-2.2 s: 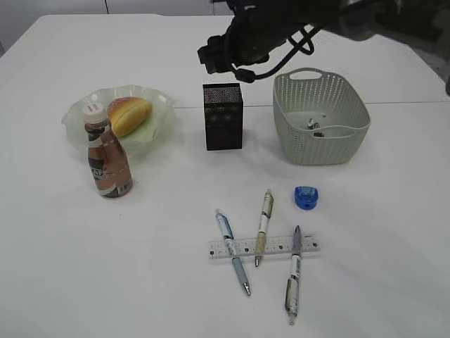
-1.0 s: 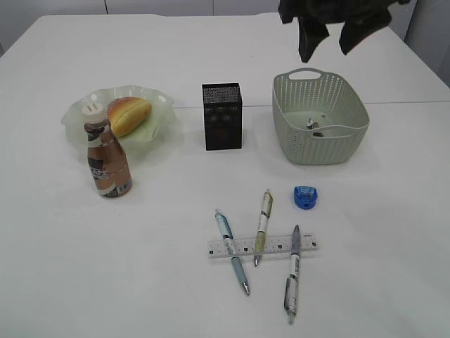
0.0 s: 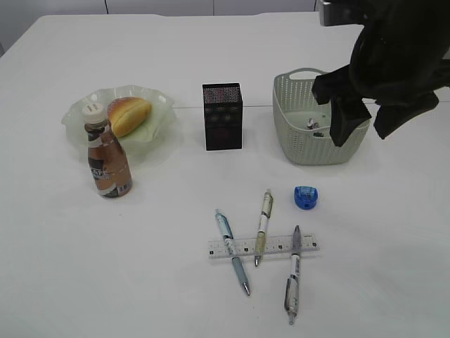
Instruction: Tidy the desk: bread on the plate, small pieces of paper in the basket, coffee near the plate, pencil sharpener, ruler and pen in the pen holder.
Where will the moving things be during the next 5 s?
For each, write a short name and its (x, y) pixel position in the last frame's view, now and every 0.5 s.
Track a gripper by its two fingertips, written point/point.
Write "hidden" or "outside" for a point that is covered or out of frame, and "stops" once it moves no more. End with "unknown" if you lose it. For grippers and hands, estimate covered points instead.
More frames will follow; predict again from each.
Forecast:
robot's right gripper: (337, 141)/(376, 134) (314, 164)/(353, 163) (290, 171)/(322, 168) (287, 177)/(318, 175) (291, 181)/(322, 180) (293, 185)/(323, 184) (293, 191)/(323, 190) (293, 197)/(323, 197) (293, 197)/(321, 196) stops

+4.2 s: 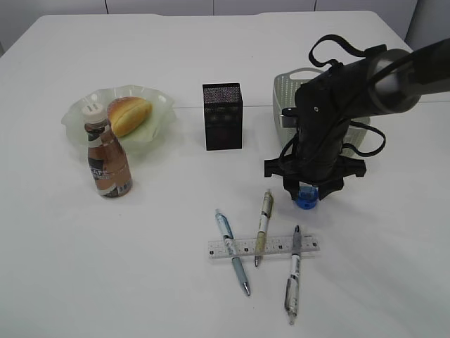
blue pencil sharpener: (307, 197) (307, 197) (308, 197) (309, 196) (307, 196) (307, 196) (307, 196) (311, 198) (315, 199) (318, 178) (318, 189)
robot's right gripper: (294, 196)/(319, 196) (295, 196)/(318, 196) (295, 196)/(318, 196) (297, 195)/(321, 193) (294, 196)/(319, 195) (294, 196)/(319, 196) (294, 200)/(320, 199) (298, 200)/(319, 199) (304, 201)/(325, 200) (306, 181)/(326, 179) (305, 194)/(325, 189)

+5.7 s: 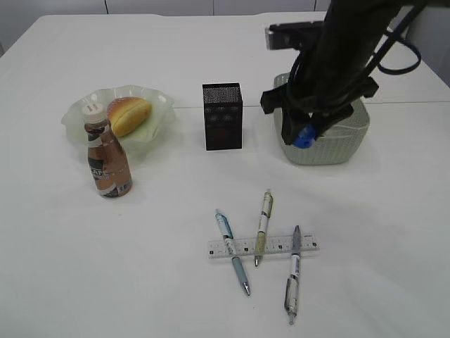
blue pencil sharpener: (304, 137) (278, 66) hidden hidden (228, 50) (225, 68) (224, 69) hidden hidden hidden hidden
robot's right gripper: (289, 140)/(310, 136) (262, 60)/(283, 57) (239, 31)/(259, 29) (228, 49)/(246, 47) (224, 65)/(241, 63) (221, 78)/(237, 76) (220, 74)/(236, 72) (219, 74)/(236, 72) (218, 80)/(237, 77) stops

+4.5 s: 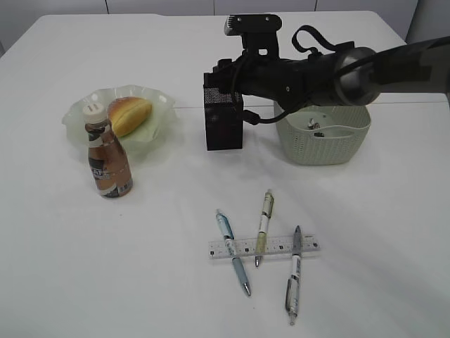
robot's left gripper: outside outside outside outside outside outside outside outside (59, 102)/(81, 116) (170, 175)/(181, 205) (214, 207)/(224, 234)
robot's right gripper: (217, 76)/(238, 73) (218, 79)/(239, 77) (235, 51)/(259, 53) (283, 93)/(312, 91) (274, 76)/(303, 75) (290, 89)/(320, 87) (316, 141)/(343, 132) (371, 125)/(401, 116) (425, 128)/outside (426, 148)/outside (435, 148)/outside

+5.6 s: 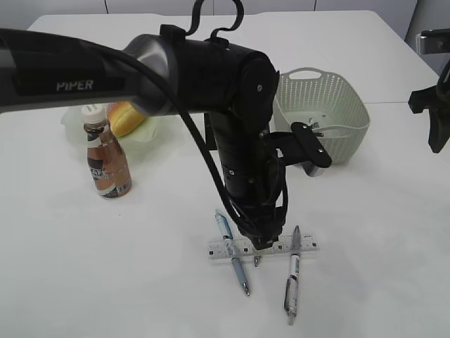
robot's left gripper: (257, 216)/(268, 245) (255, 220)/(264, 248) (251, 224)/(260, 252) (247, 228)/(255, 256) (241, 229)/(249, 256) (242, 233)/(251, 259) (244, 234)/(253, 260) (244, 238)/(253, 264) (246, 237)/(255, 264) (246, 241)/(254, 262) (246, 247)/(251, 261)

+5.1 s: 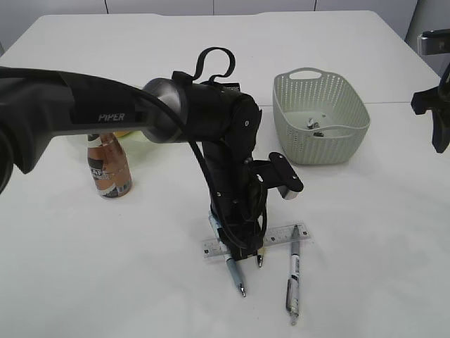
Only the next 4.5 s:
clear plastic ruler: (256, 240) (257, 238) (257, 234) (252, 217) (247, 136) (245, 45) (244, 15) (239, 38) (231, 50) (231, 53)
robot's left gripper: (245, 247)/(250, 262) (246, 251)/(252, 265) (244, 247)/(250, 261) (241, 229)/(250, 242) (248, 149)/(262, 154) (252, 65)/(267, 68) outside (251, 33)/(265, 35) (244, 47)/(257, 49) (237, 64)/(250, 67)
robot's right gripper: (441, 147)/outside (443, 147)/outside (444, 147)/outside (444, 147)/outside (444, 147)/outside (444, 147)/outside (444, 147)/outside outside stops

